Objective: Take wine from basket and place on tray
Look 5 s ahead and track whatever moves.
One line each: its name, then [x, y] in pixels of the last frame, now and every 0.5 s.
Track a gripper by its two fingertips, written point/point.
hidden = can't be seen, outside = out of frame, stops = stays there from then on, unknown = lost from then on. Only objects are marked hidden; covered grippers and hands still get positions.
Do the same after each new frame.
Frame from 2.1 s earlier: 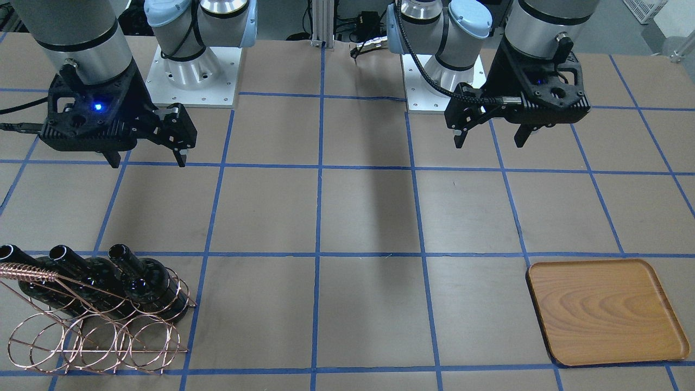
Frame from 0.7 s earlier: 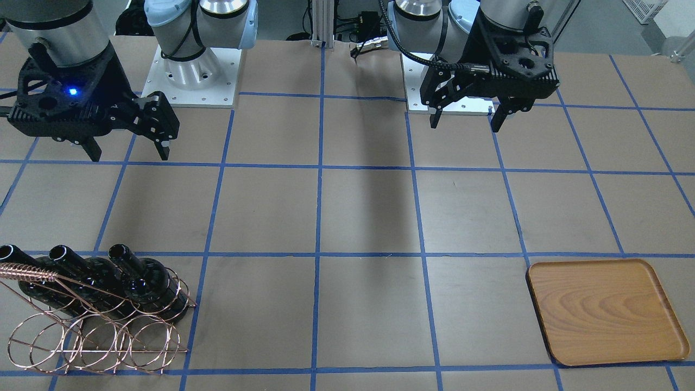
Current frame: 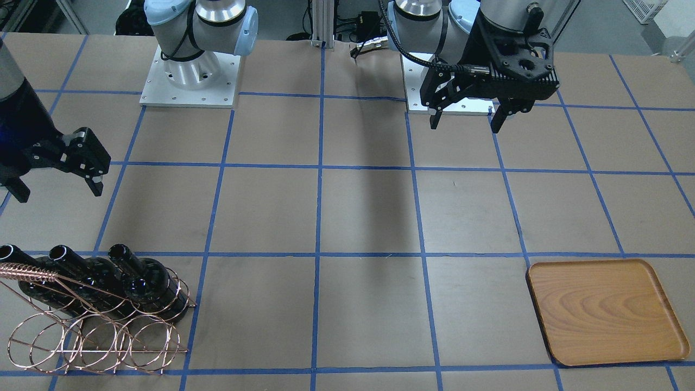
robot's right gripper: [98, 191]/[30, 197] [86, 229]/[20, 238] [82, 241]/[22, 250] [90, 248]/[40, 257] [92, 259]/[48, 267] [89, 266]/[48, 274] [84, 275]/[45, 282] [84, 275]/[48, 281] [84, 274]/[50, 280] [70, 274]/[70, 274] [75, 273]/[62, 276]

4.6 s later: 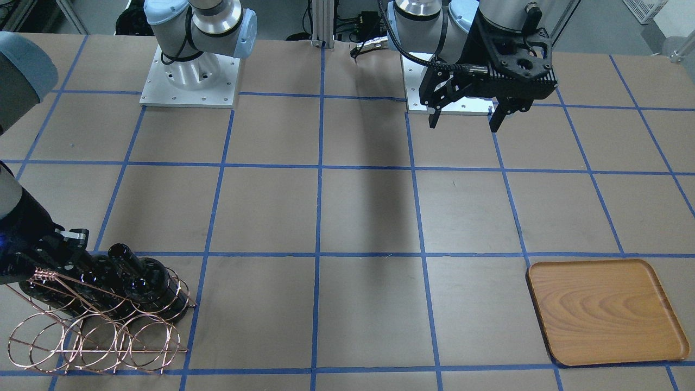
dark wine bottle: [96, 281] [96, 281] [96, 281] [96, 281] [95, 281] [94, 278] [95, 248] [98, 205] [156, 191] [239, 189] [311, 188]
robot's right gripper: [71, 273]/[71, 273] [81, 272]/[53, 278] [96, 262]/[41, 273] [97, 258]/[51, 268] [89, 260]/[64, 265] [86, 258]/[65, 262] [66, 226]/[44, 230] [73, 158]/[50, 162] [121, 141]/[99, 145] [230, 152]/[211, 153] [318, 154]/[301, 154]

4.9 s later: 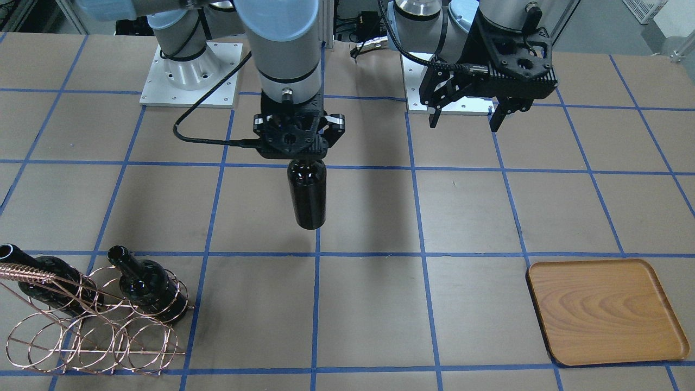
dark wine bottle: [307, 188] [327, 186] [347, 184] stops
robot's right gripper: [308, 154]/[290, 154] [350, 152]/[335, 151] [359, 155]/[344, 154] [366, 158]/[341, 157] [371, 152]/[325, 150] [315, 162]/[265, 155] [225, 184]/[169, 184] [201, 189]/[143, 189] [186, 186]/[127, 188] [176, 166]/[117, 168] [178, 153]/[120, 155]

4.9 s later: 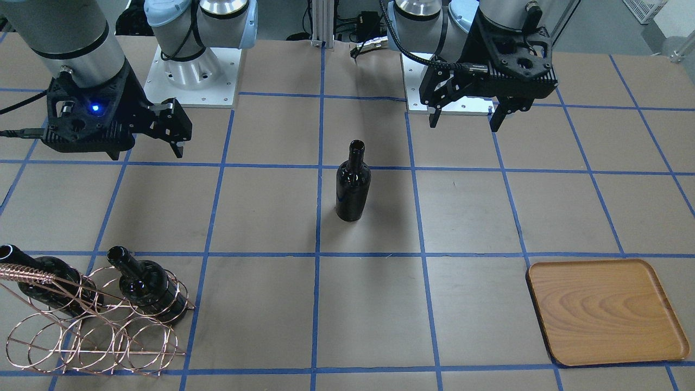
robot's right gripper: [179, 153]/[120, 155] [178, 147]/[119, 149] [178, 142]/[119, 145] stops

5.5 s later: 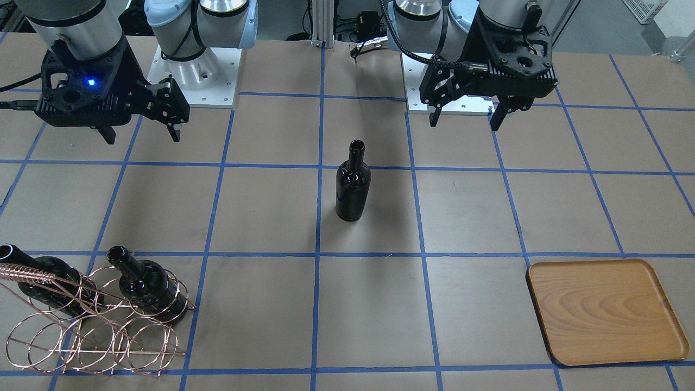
robot's left gripper: [489, 128]/[434, 124] [489, 128]/[434, 124] [489, 128]/[434, 124] [489, 128]/[434, 124] [489, 128]/[434, 124] [490, 127]/[434, 123] [490, 127]/[434, 123] [490, 127]/[434, 123] [490, 127]/[434, 123] [494, 129]/[438, 126] [458, 132]/[404, 128]
robot's right gripper: [176, 138]/[116, 140] [176, 137]/[116, 139] [176, 137]/[116, 139] [176, 136]/[116, 138] [177, 133]/[118, 135] [176, 133]/[117, 135] [174, 133]/[114, 135] [156, 129]/[94, 128] [174, 126]/[114, 128] stops

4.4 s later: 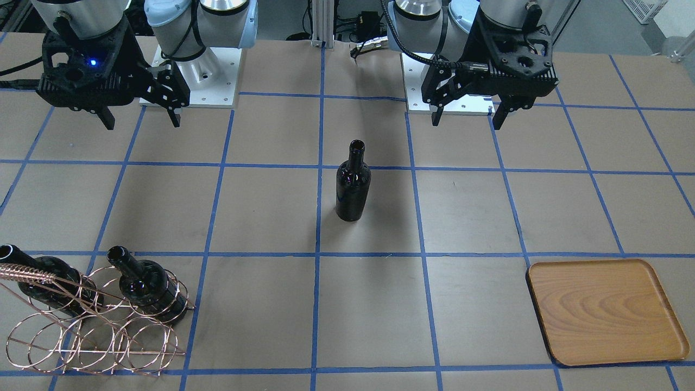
dark wine bottle: [352, 186] [352, 186] [352, 186] [352, 186] [352, 186] [352, 186] [354, 190] [356, 196] [485, 229] [588, 258] [617, 275]
robot's left gripper: [494, 127]/[439, 124] [472, 131]/[418, 127] [431, 128]/[379, 123] [387, 147]/[341, 143] [380, 155]/[336, 152] [373, 160]/[340, 157] [364, 162]/[348, 161] [395, 172]/[378, 172] [523, 205]/[505, 206] [637, 234]/[620, 235] [678, 259]/[662, 260]

